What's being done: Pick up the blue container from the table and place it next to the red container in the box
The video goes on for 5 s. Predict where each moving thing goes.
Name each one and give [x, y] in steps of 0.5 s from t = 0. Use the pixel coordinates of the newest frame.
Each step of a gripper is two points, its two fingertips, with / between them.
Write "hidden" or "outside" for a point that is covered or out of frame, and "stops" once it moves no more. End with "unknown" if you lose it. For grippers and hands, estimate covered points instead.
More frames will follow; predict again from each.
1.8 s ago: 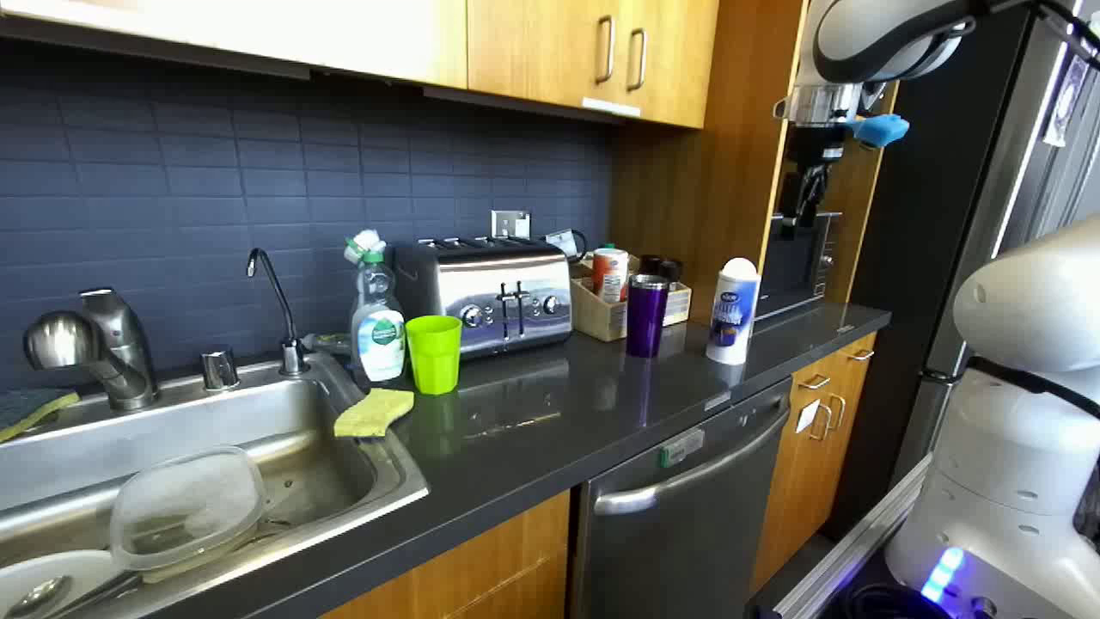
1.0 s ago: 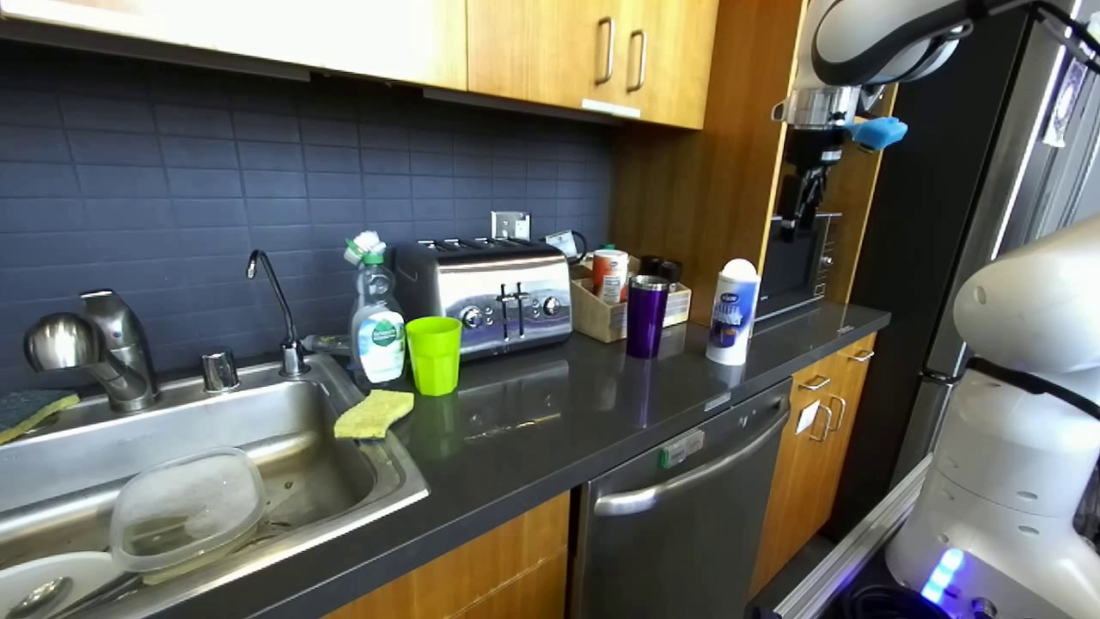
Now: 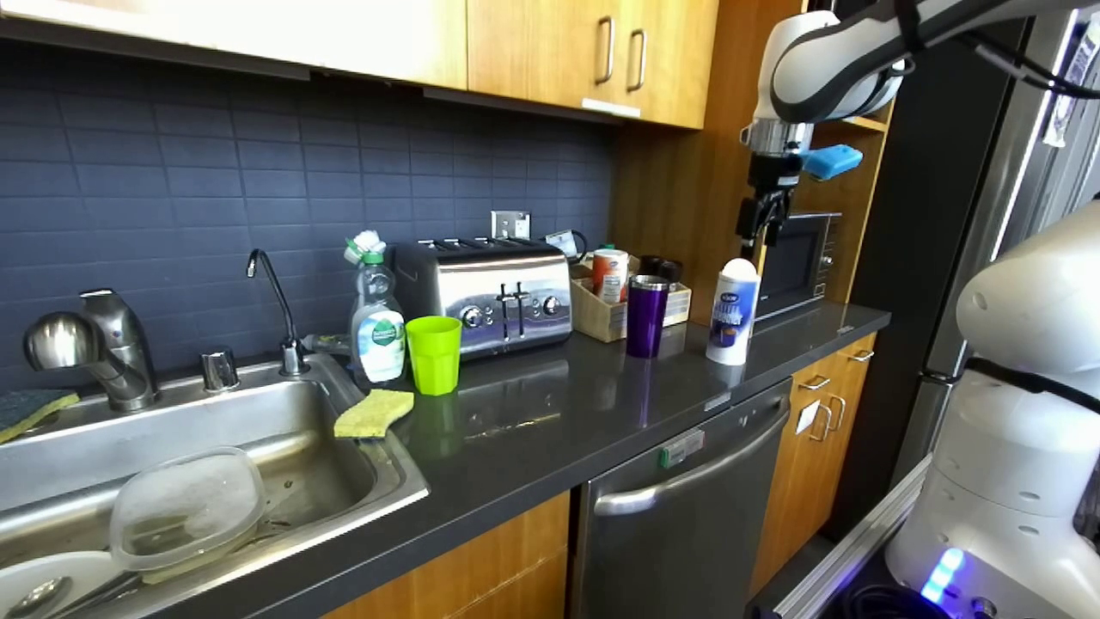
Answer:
gripper: [768, 246]/[747, 259] [768, 249]/[748, 261] [764, 247]/[746, 257] [758, 253]/[741, 261] [755, 259]/[738, 268] [754, 263]/[737, 272] [753, 266]/[738, 275] [752, 268]/[738, 277] [750, 272]/[737, 281] [747, 278]/[734, 287] [744, 280]/[731, 289]

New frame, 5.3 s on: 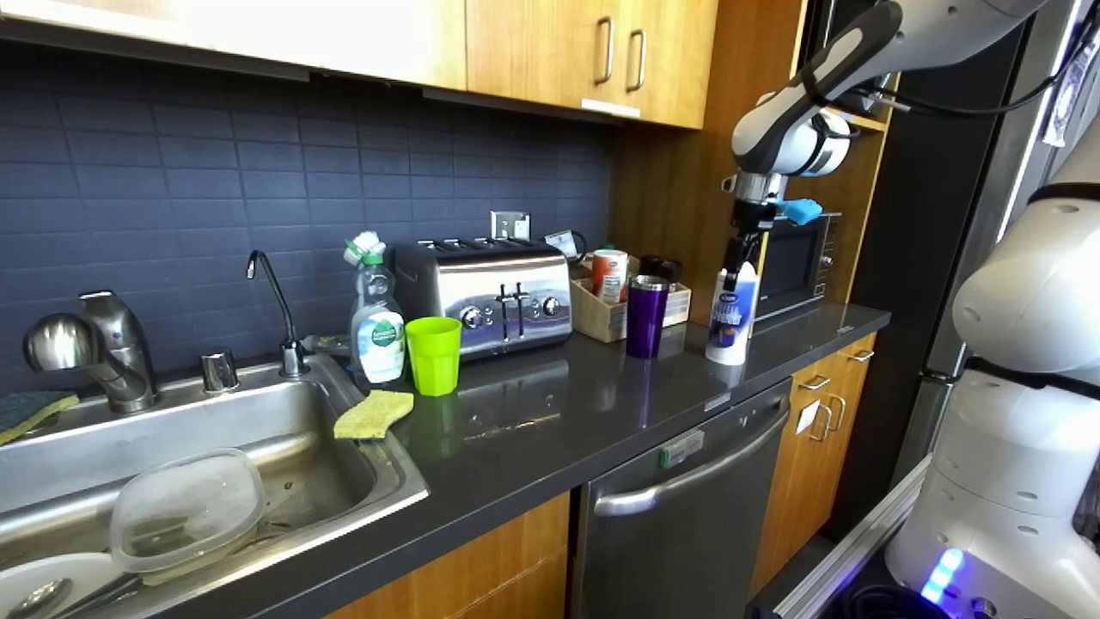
blue and white canister: [732, 313] [731, 313] [727, 313] [720, 305] [710, 292] [697, 281] [684, 269] [671, 258] [663, 255] [656, 252] [649, 250]
gripper: [741, 283]/[730, 291] [741, 283]/[729, 290] [736, 281]/[725, 289] [728, 274]/[718, 282] [719, 262]/[708, 271] [706, 244]/[695, 254] [697, 234]/[685, 244] [684, 228]/[671, 238] [676, 225]/[663, 235] [668, 223]/[655, 234] [663, 221]/[650, 233]

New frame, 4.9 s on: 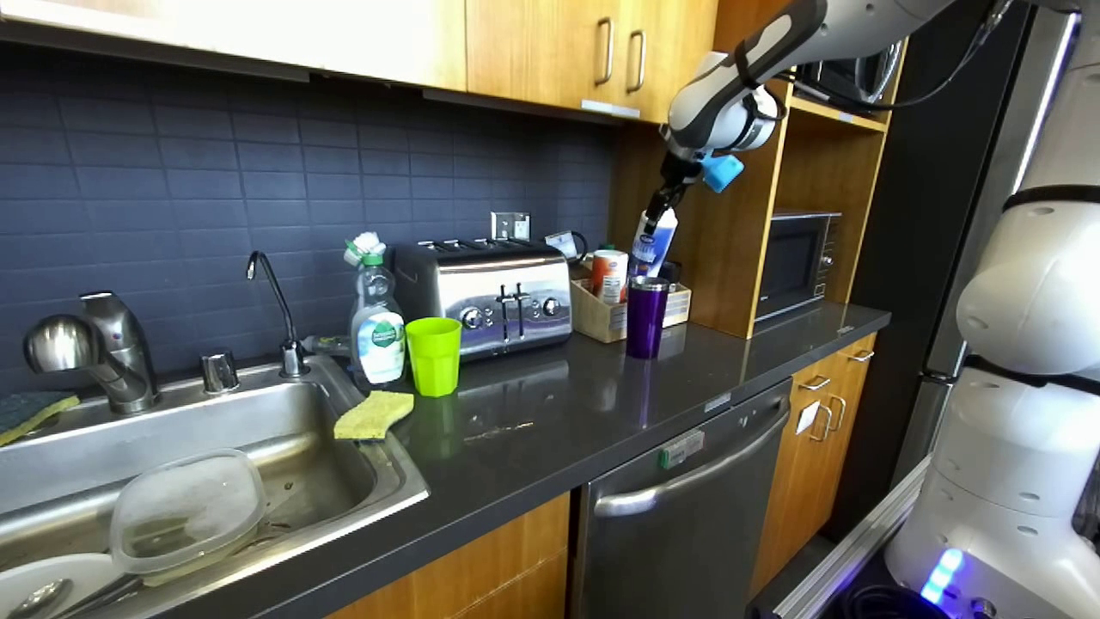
blue and white canister: [650, 249] [649, 253] [648, 256] [648, 259] [647, 262] [646, 263] stops
gripper: [663, 221]/[650, 232] [662, 224]/[649, 236] [660, 228]/[646, 240] [660, 232]/[646, 243] [659, 235]/[645, 247] [657, 237]/[643, 248] [655, 238]/[641, 249] [656, 240]/[640, 249] [656, 242]/[640, 251] stops

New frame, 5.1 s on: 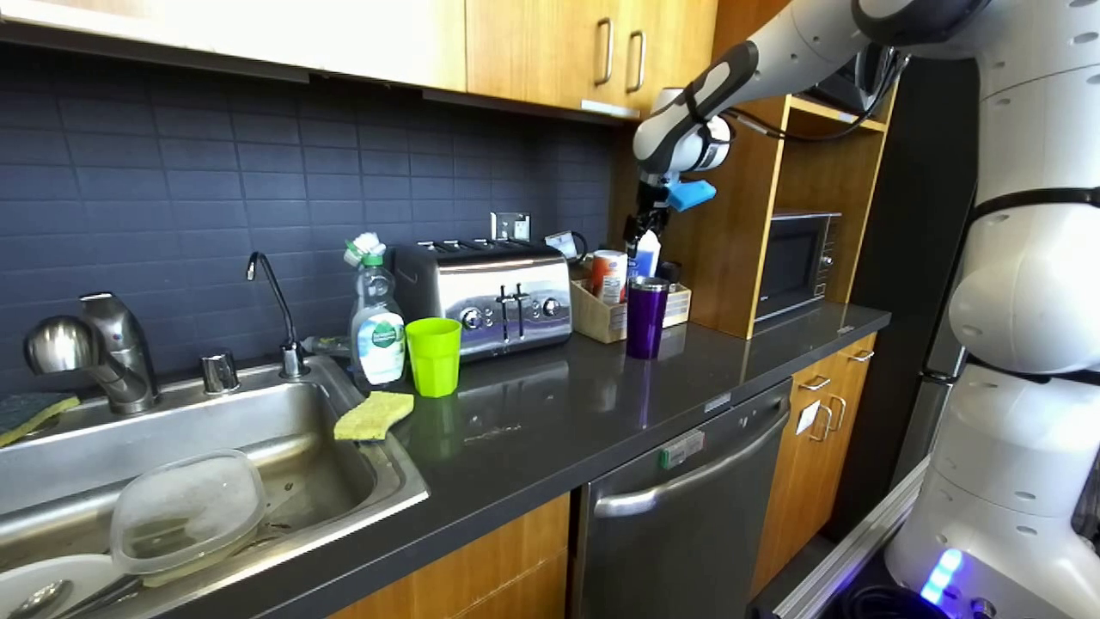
gripper: [651, 247]/[633, 256] [651, 247]/[632, 255] [654, 251]/[634, 258] [655, 252]/[635, 259] [655, 252]/[634, 259] [655, 253]/[634, 258] [654, 253]/[633, 258] [656, 250]/[632, 256] [655, 246]/[630, 252] [656, 239]/[631, 244] [665, 227]/[639, 233]

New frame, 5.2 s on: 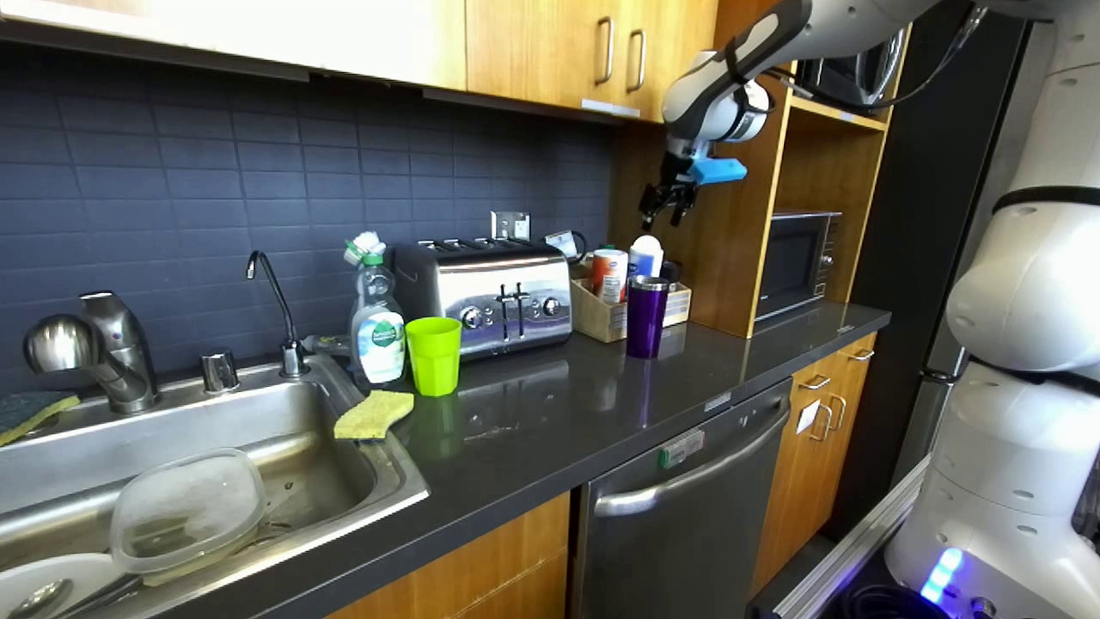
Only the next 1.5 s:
gripper: [673, 226]/[647, 231] [710, 228]/[685, 232] [754, 238]/[731, 240] [784, 250]/[762, 253]

